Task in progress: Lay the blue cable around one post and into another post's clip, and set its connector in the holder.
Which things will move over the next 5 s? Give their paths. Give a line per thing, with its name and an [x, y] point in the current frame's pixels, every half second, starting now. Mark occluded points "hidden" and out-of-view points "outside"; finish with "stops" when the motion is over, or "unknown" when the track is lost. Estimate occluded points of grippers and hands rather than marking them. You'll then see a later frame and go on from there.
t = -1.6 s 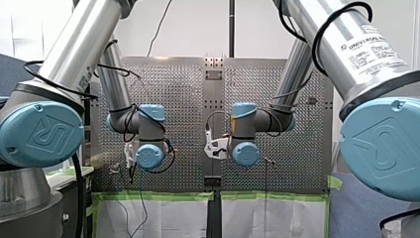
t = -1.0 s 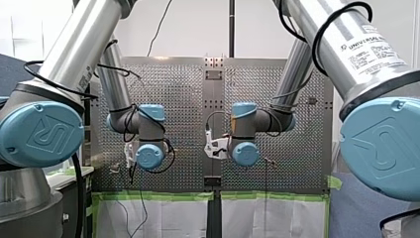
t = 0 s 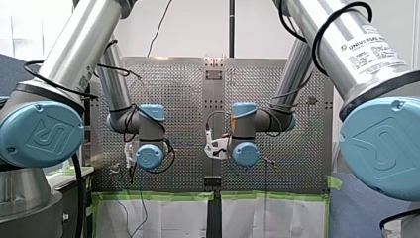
blue cable: [144, 172] [144, 172] [144, 172] [144, 173] [143, 174] [142, 175] [141, 174] [142, 170] [142, 160] [137, 148] [130, 138]
robot's left gripper: [165, 145] [165, 145] [165, 145] [164, 145] [163, 145] [163, 145] [163, 145] [167, 142] [167, 121] [157, 109] [145, 95]
robot's right gripper: [228, 141] [228, 141] [228, 141] [228, 141] [228, 141] [222, 155] [224, 167] [221, 149] [217, 121] [214, 93] [207, 85]

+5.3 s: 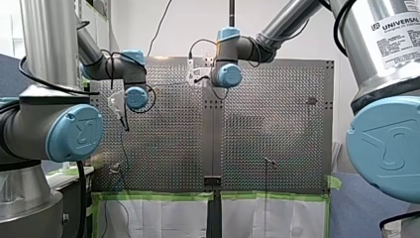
blue cable: [127, 134] [122, 128] [119, 119] [116, 110] [112, 103] [112, 104] [114, 107] [116, 110] [119, 112] [123, 113] [128, 112]
robot's left gripper: [141, 91] [134, 84] [127, 70] [115, 62] [116, 51] [114, 51] [114, 59] [114, 70] [116, 77] [117, 81] [120, 87]
robot's right gripper: [204, 79] [195, 75] [188, 66] [185, 55] [185, 51] [185, 59] [187, 63] [188, 68] [192, 74] [201, 89] [213, 101]

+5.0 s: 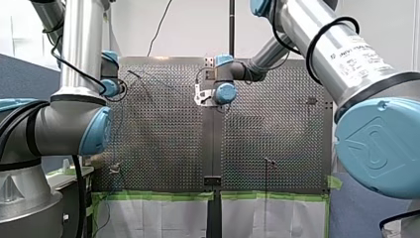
blue cable: [128, 112] [135, 112] [140, 110] [148, 109] [155, 109] [161, 110] [165, 111] [166, 111] [166, 112] [165, 113] [165, 115]
robot's left gripper: [120, 87] [120, 91] [121, 93] [122, 93] [122, 93] [122, 93] [122, 93] [123, 93] [123, 95] [124, 98] [123, 104]
robot's right gripper: [213, 101] [228, 112] [249, 120] [272, 130] [294, 142] [308, 167] [310, 175] [309, 175] [306, 171] [298, 172] [292, 172]

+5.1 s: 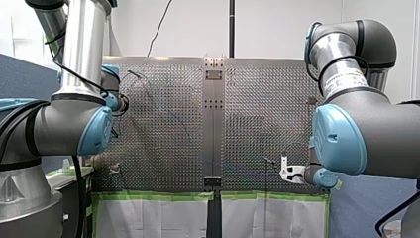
robot's left gripper: [123, 106] [121, 106] [112, 97] [106, 70] [113, 42] [119, 20] [124, 30] [125, 41] [124, 47] [124, 53] [122, 57]

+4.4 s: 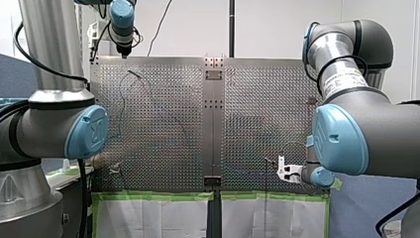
robot's left gripper: [124, 52] [123, 56] [119, 60] [116, 62] [114, 62] [114, 61] [114, 61] [116, 60] [128, 71] [150, 100] [162, 121]

